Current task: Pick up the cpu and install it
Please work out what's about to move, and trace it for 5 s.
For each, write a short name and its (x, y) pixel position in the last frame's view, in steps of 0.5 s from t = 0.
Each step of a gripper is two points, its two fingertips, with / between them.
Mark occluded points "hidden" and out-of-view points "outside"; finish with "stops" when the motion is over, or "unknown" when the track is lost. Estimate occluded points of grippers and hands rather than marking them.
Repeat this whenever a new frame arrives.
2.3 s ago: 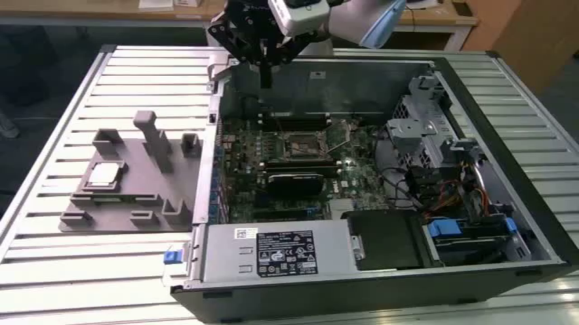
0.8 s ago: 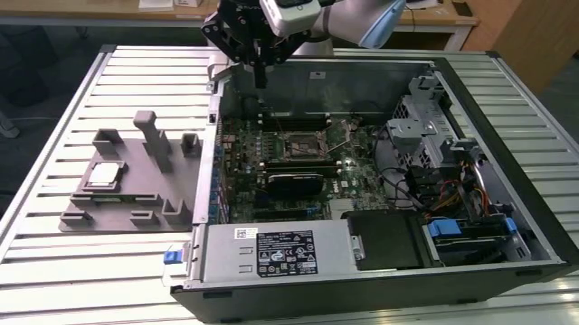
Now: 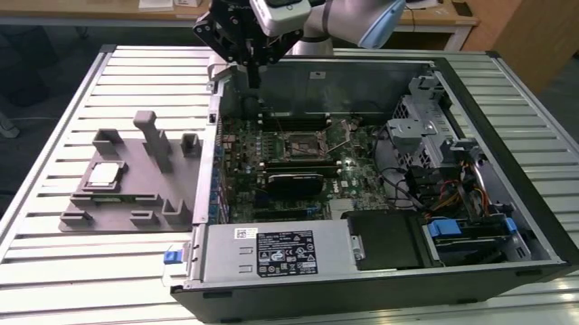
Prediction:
gripper: (256, 93)/(255, 93) (252, 93)/(252, 93) (248, 93)/(248, 93) (244, 93)/(244, 93) (240, 93)/(240, 93) (236, 93)/(236, 93) (231, 93)/(231, 93) (227, 93)/(227, 93) (223, 93)/(222, 93) (218, 93)/(218, 93) (213, 93)/(213, 93)

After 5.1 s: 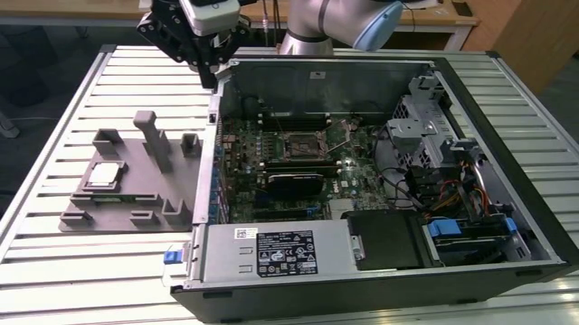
gripper: (212, 93)/(212, 93) (208, 93)/(207, 93) (204, 93)/(204, 93) (200, 93)/(200, 93) (195, 93)/(195, 93) (190, 93)/(190, 93) (185, 93)/(185, 93) (180, 93)/(179, 93) (174, 93)/(174, 93) (169, 93)/(168, 93) (163, 94)/(163, 94)

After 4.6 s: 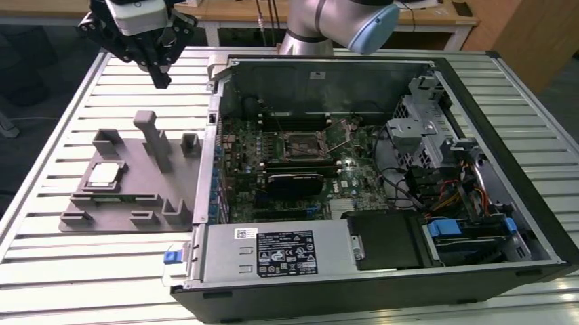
gripper: (168, 93)/(167, 93) (162, 94)/(162, 94) (159, 96)/(159, 96) (156, 99)/(156, 99) (154, 102)/(154, 102) (153, 105)/(152, 105) (151, 108)/(151, 108) (149, 110)/(149, 110) (146, 111)/(145, 111) (141, 113)/(141, 113) (138, 115)/(137, 115)

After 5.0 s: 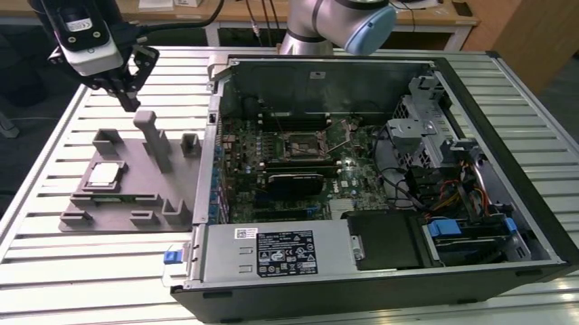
gripper: (138, 115)/(137, 115) (135, 117)/(134, 117) (126, 121)/(126, 121) (123, 123)/(122, 123) (120, 126)/(120, 126) (112, 131)/(112, 131) stops

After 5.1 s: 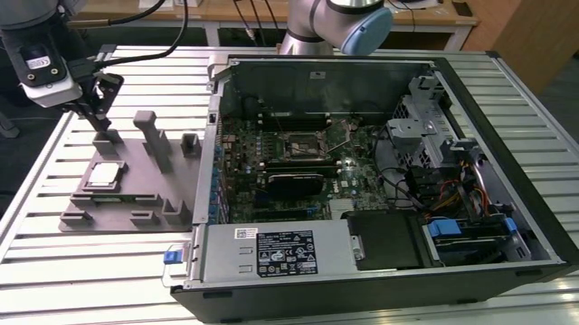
gripper: (109, 133)/(108, 133) (105, 139)/(105, 139) (103, 141)/(102, 141) (101, 143)/(100, 143) (99, 146)/(99, 146) (98, 148)/(98, 148) (97, 150)/(97, 150) (97, 152)/(96, 152) (97, 155)/(96, 155) (98, 160)/(98, 160) (99, 164)/(98, 164)

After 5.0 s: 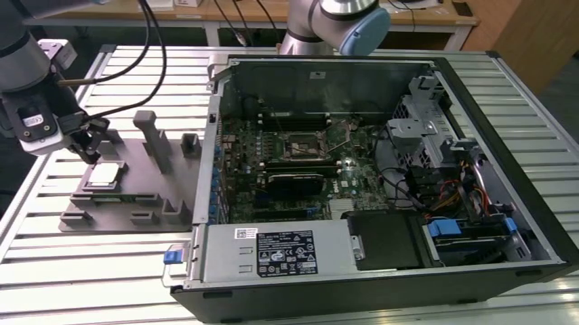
gripper: (99, 164)/(98, 164) (99, 169)/(99, 169) (101, 171)/(101, 171) (102, 172)/(101, 172) (105, 173)/(105, 173) (107, 175)/(107, 175) (107, 175)/(107, 175) (110, 175)/(104, 175) (116, 175)/(98, 175) (125, 175)/(87, 174) (126, 175)/(87, 174)

